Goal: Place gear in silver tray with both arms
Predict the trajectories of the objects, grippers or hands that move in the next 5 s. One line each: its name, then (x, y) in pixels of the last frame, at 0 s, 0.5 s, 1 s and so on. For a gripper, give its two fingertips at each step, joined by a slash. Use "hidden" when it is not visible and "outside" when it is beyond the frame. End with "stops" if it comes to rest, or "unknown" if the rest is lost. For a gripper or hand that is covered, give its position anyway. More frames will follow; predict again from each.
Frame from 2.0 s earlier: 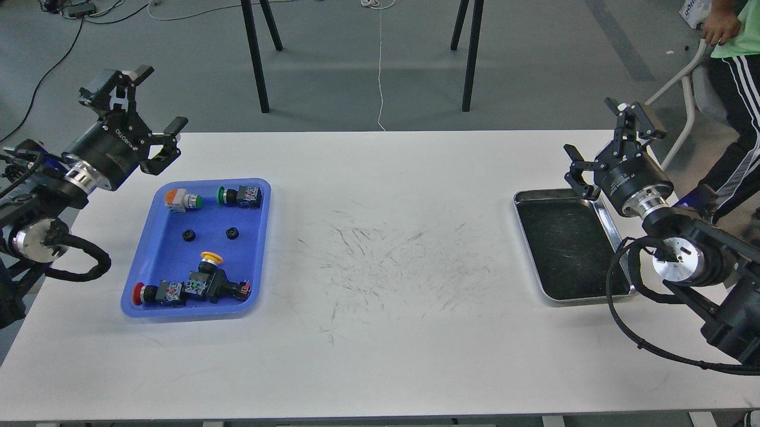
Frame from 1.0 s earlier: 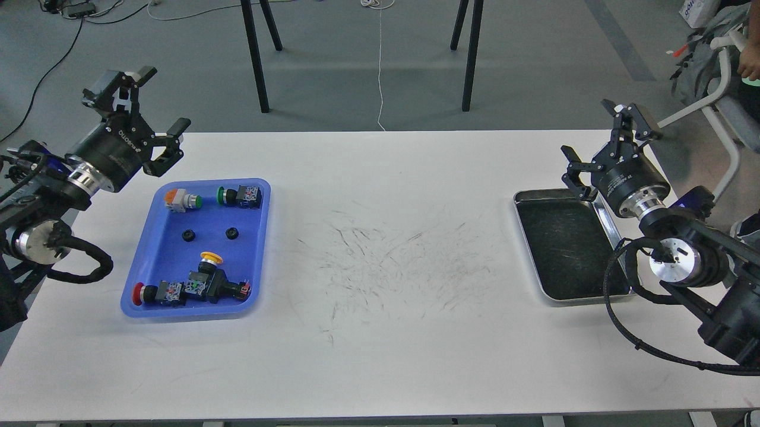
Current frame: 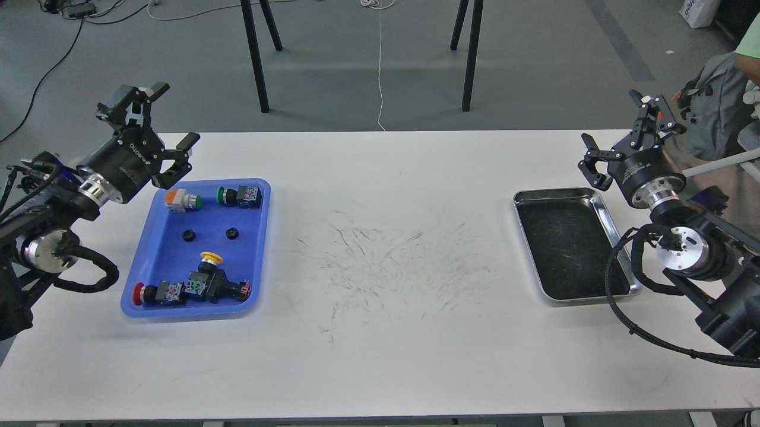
robot's left gripper: (163, 88)/(192, 133) (157, 92)/(184, 138) (121, 75)/(161, 120) (113, 67)/(162, 111) (177, 102)/(197, 151) (186, 125)/(193, 170) (195, 127)/(184, 159) (206, 179)/(175, 187) (227, 211)/(192, 200) (219, 229)/(183, 215) (208, 235)/(177, 224)
robot's right gripper: (632, 93)/(587, 132) (627, 101)/(583, 139) (621, 103)/(578, 141) (619, 109)/(577, 147) (618, 112)/(576, 150) (615, 122)/(573, 159) stops

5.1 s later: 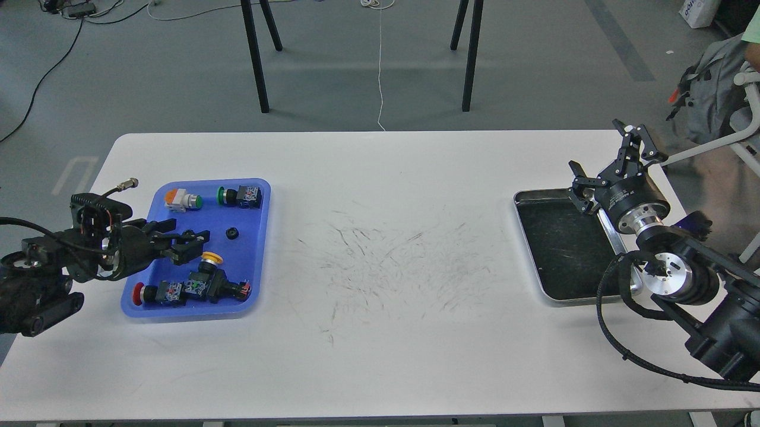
small black gear: (189, 235) (189, 235) (189, 235) (189, 235) (188, 229) (202, 203) (265, 174) (369, 196) (416, 242) (419, 254) (420, 262)
robot's left gripper: (207, 236)/(176, 225) (194, 237)/(168, 227) (201, 238)/(179, 229) (197, 236)/(184, 231) (195, 232)/(186, 228) (201, 208)/(192, 206) (270, 143)/(263, 140) (372, 199)/(369, 195) (436, 256)/(432, 251) (416, 259)/(412, 254) (422, 265)/(419, 259)
robot's right gripper: (614, 122)/(574, 159) (615, 123)/(574, 160) (615, 123)/(574, 160) (615, 124)/(574, 161) (615, 124)/(575, 162) (613, 129)/(574, 166) (614, 123)/(575, 161) (623, 106)/(583, 145) stops

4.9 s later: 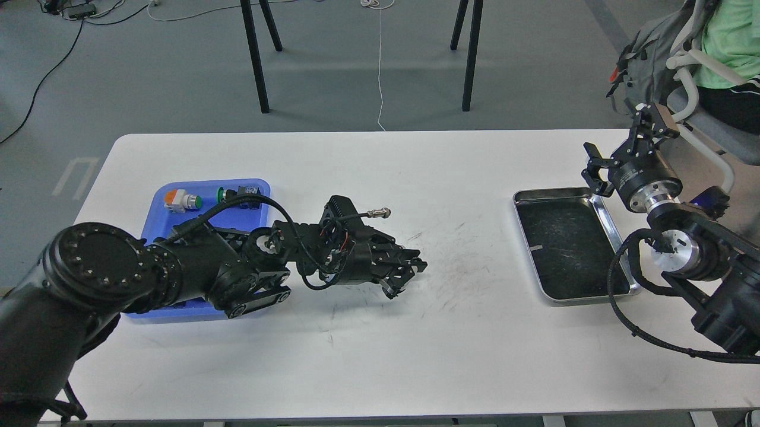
small black gear: (419, 261) (423, 269) (420, 277) stops
robot's left gripper: (422, 265)/(418, 259) (426, 272)/(422, 266) (426, 283)/(420, 272) (427, 288)/(416, 270) (447, 255)/(429, 236) (470, 189)/(446, 175) (404, 97)/(377, 101) (318, 39)/(299, 69) (251, 54)/(253, 96) (224, 63)/(232, 108) (187, 54)/(205, 101)
robot's right gripper: (626, 101)/(588, 141) (621, 105)/(584, 145) (619, 101)/(582, 141) (622, 98)/(585, 139) (616, 102)/(581, 143) (612, 102)/(577, 143) (611, 102)/(576, 143) (608, 102)/(574, 143) (553, 105)/(537, 149) (512, 113)/(517, 152) (453, 162)/(480, 175)

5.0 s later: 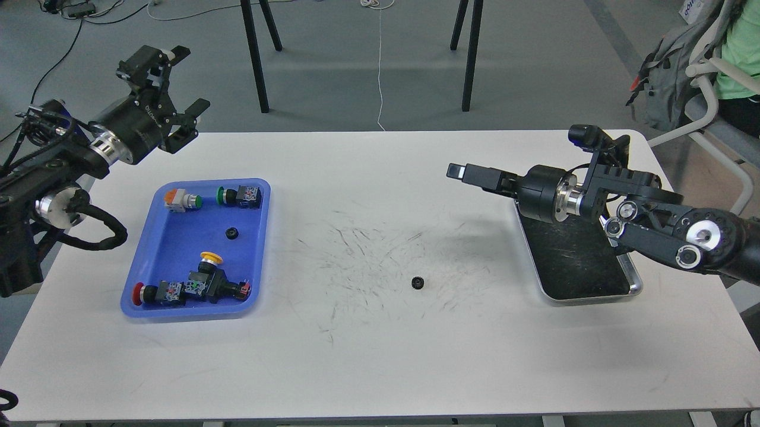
small black gear: (417, 282) (417, 282) (417, 282) (417, 282) (417, 282) (417, 282) (417, 282) (417, 281) (419, 278) (422, 271) (447, 246)
robot's right gripper: (448, 175)/(477, 182) (429, 241)/(458, 223) (413, 277)/(435, 245) (410, 295)/(428, 260) (402, 303)/(415, 271) (411, 302)/(421, 276) (414, 293)/(425, 267) (415, 292)/(423, 274) (416, 288)/(421, 275) (422, 281)/(424, 278) (445, 250)/(445, 249)

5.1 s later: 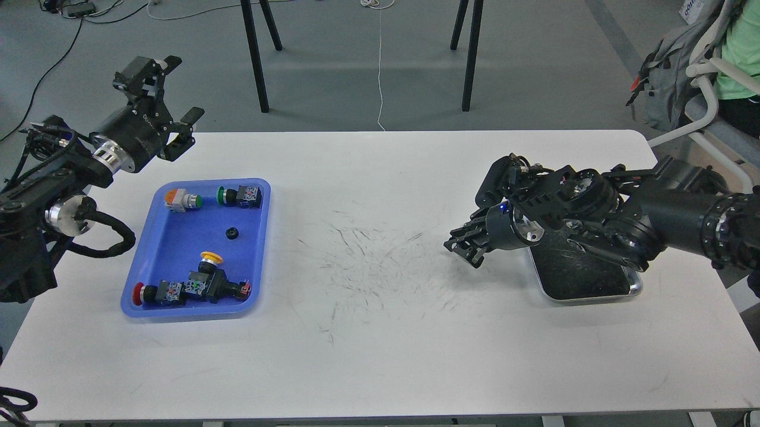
small black gear: (451, 241) (545, 196) (568, 216) (556, 222) stops
robot's left gripper: (174, 62)/(195, 108) (181, 67)/(201, 113) (190, 75)/(209, 120) (189, 74)/(209, 119) (182, 72)/(204, 117) (184, 70)/(206, 116) (252, 96)/(261, 140) (265, 132)/(257, 167) (278, 172)/(254, 186) (252, 204)/(220, 197) (248, 218)/(217, 208)
robot's right gripper: (453, 244)/(453, 243) (531, 199)/(532, 199) (565, 211)/(566, 210) (548, 222)/(560, 213) (546, 223)/(566, 209) (524, 174)/(554, 167) (526, 116)/(552, 129) (530, 97)/(549, 119) (536, 78)/(552, 106) (535, 68)/(547, 98) (533, 68)/(545, 98)

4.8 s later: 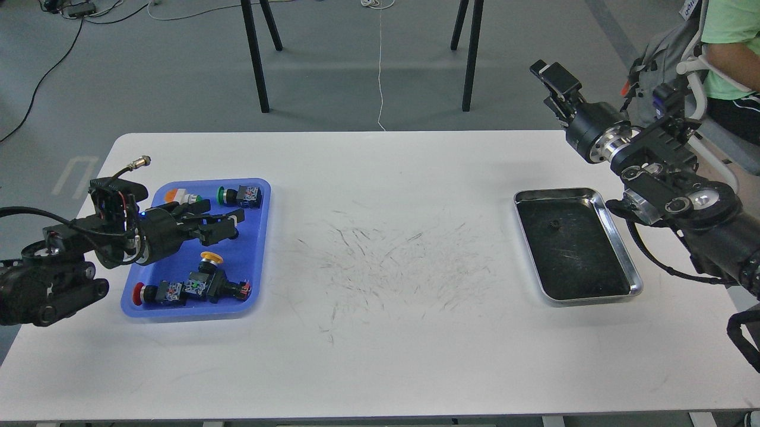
small black gear: (232, 234) (232, 234) (232, 234) (232, 234) (232, 234) (233, 233) (233, 230) (222, 217) (318, 266) (363, 301) (361, 324)
robot's left gripper: (242, 213)/(211, 204) (253, 228)/(223, 216) (252, 234)/(224, 221) (252, 232)/(228, 220) (247, 237)/(227, 228) (247, 232)/(235, 226) (243, 231)/(234, 226) (227, 218)/(219, 214) (270, 169)/(263, 164) (301, 191)/(293, 184) (294, 169)/(271, 158)
robot's right gripper: (533, 68)/(545, 98) (533, 68)/(545, 98) (532, 68)/(544, 98) (533, 68)/(545, 99) (533, 69)/(545, 100) (532, 70)/(545, 101) (532, 71)/(545, 102) (533, 73)/(546, 103) (530, 74)/(543, 104) (531, 77)/(544, 107) (530, 83)/(543, 112)

